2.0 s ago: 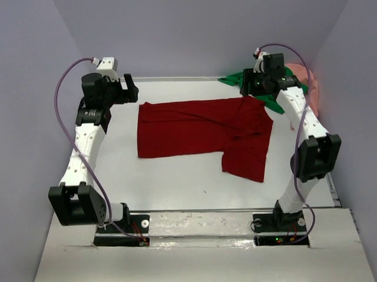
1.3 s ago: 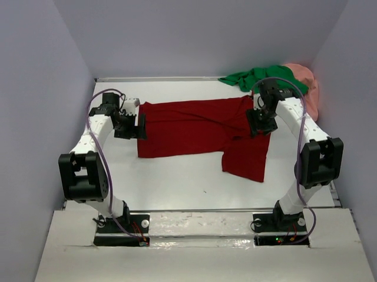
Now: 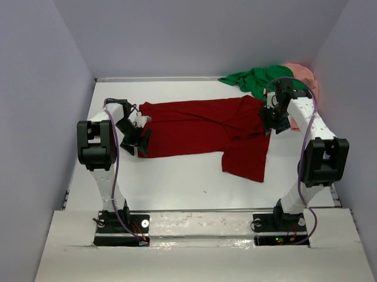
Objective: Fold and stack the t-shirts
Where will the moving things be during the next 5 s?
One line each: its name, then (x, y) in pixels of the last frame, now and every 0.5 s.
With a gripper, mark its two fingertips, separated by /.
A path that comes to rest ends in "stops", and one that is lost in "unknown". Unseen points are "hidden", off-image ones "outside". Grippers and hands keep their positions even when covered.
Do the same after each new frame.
robot's left gripper: (135, 155)/(147, 156) (142, 158)/(148, 159) (144, 162)/(144, 162) (144, 162)/(144, 162) (144, 160)/(144, 160) (144, 156)/(144, 156) (146, 155)/(146, 155) (147, 156)/(147, 156) (147, 154)/(147, 154) stops
robot's right gripper: (266, 135)/(277, 133) (267, 131)/(277, 129) (268, 135)/(278, 133) (269, 154)/(278, 152) (264, 179)/(271, 177) (263, 181)/(270, 180) (262, 174)/(269, 172) (266, 172)/(272, 168) (259, 174)/(265, 171) (260, 177)/(265, 173) (266, 179)/(266, 179)

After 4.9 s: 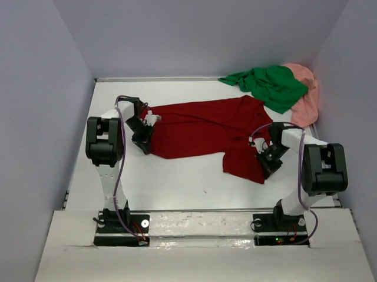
red t-shirt: (211, 133) (211, 133) (211, 133) (212, 132) (212, 132) (212, 132) (213, 132) (212, 127) (212, 123) (209, 119) (207, 117)
robot's left gripper: (149, 153)/(149, 153) (149, 153)/(149, 153) (149, 153)/(149, 153) (149, 153)/(149, 153) (150, 148)/(150, 148) (151, 147)/(151, 147) (151, 145)/(151, 145) (149, 132)/(149, 132) (150, 117)/(150, 117) (152, 111)/(152, 111) (146, 109)/(146, 109)
robot's right gripper: (266, 179)/(266, 179) (262, 179)/(267, 175) (259, 178)/(265, 174) (260, 182)/(265, 179) (258, 179)/(263, 175) (261, 173)/(261, 173) (261, 173)/(261, 173) (257, 148)/(257, 148) (251, 134)/(251, 134) (251, 112)/(251, 112) (266, 98)/(266, 98)

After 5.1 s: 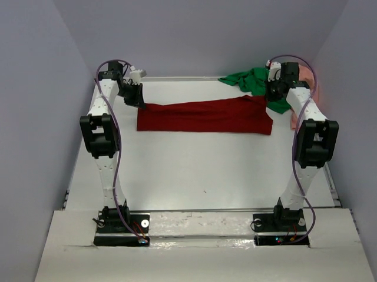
robot's left gripper: (145, 108)/(145, 108) (144, 113)/(144, 113) (133, 108)/(147, 109) (132, 88)/(145, 90) (150, 111)/(150, 111) (158, 115)/(158, 115) (155, 112)/(155, 112) (156, 116)/(156, 116) (157, 116)/(157, 116) (157, 119)/(157, 119) (164, 124)/(164, 124)
robot's right gripper: (265, 98)/(265, 98) (262, 99)/(262, 99) (253, 98)/(267, 95) (261, 93)/(261, 93) (251, 106)/(251, 106) (244, 114)/(244, 114) (246, 117)/(246, 117) (245, 116)/(245, 116) (243, 122)/(243, 122) (242, 118)/(242, 118) (239, 114)/(239, 114)

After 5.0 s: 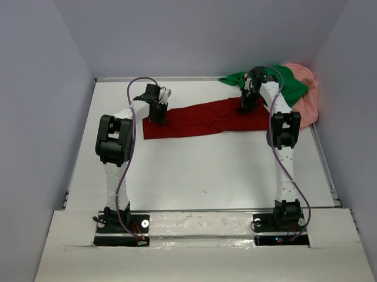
red t-shirt: (209, 118) (209, 123) (207, 134) (204, 140) (204, 139) (199, 143) (197, 147) (208, 137) (206, 138) stops
robot's left gripper: (164, 124)/(164, 124) (176, 133)/(176, 133) (205, 169)/(205, 169) (220, 192)/(220, 192) (199, 140)/(199, 140) (172, 114)/(172, 114) (176, 116)/(176, 116) (179, 118)/(179, 118) (180, 118)/(180, 118) (181, 118)/(181, 118) (174, 117)/(183, 120)
robot's right gripper: (239, 114)/(239, 114) (234, 110)/(234, 110) (211, 107)/(211, 107) (209, 104)/(209, 104) (207, 103)/(207, 103) (181, 113)/(181, 113) (200, 103)/(200, 103) (214, 98)/(214, 98) (194, 105)/(194, 105) (209, 99)/(209, 99) (202, 105)/(214, 102)

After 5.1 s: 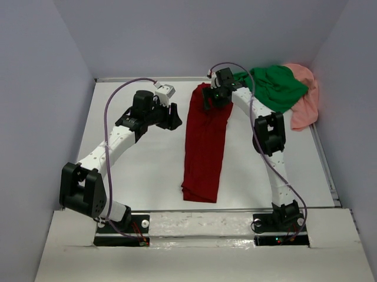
robot's left gripper: (173, 119)/(181, 122) (173, 133)/(178, 135) (173, 152)/(176, 154) (178, 165)/(179, 166) (184, 176)/(184, 177) (182, 176)/(182, 177) (182, 170)/(185, 174) (183, 177)/(186, 179) (170, 145)/(177, 150) (166, 127)/(166, 127) (165, 123)/(165, 123)
robot's right gripper: (204, 109)/(216, 106) (211, 113)/(221, 108) (220, 148)/(228, 144) (223, 159)/(230, 157) (221, 166)/(227, 164) (212, 171)/(218, 170) (213, 178)/(220, 176) (215, 175)/(223, 172) (216, 139)/(216, 139) (208, 124)/(208, 124) (219, 113)/(219, 113)

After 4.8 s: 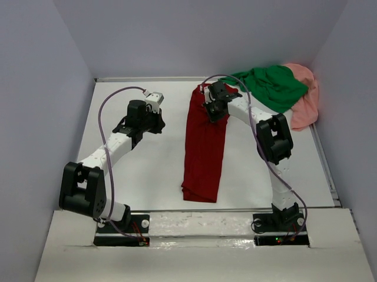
red t-shirt: (206, 140) (206, 140) (206, 140) (206, 139) (205, 134) (204, 126) stops
robot's left gripper: (165, 124)/(165, 124) (165, 124)/(165, 124) (164, 125)/(164, 125) (164, 124)/(164, 124) (163, 122)/(163, 122) (162, 121)/(162, 121) (161, 120)/(161, 120) (167, 126)/(167, 126) (171, 150)/(177, 153) (178, 169)/(183, 173) (183, 165)/(188, 169)
robot's right gripper: (212, 121)/(212, 121) (218, 107)/(218, 107) (215, 105)/(215, 105) (211, 108)/(211, 108) (207, 99)/(207, 99) (209, 91)/(209, 91) (214, 89)/(215, 89) (218, 134)/(218, 134) (222, 159)/(229, 157) (222, 170)/(228, 169) (218, 170)/(223, 169)

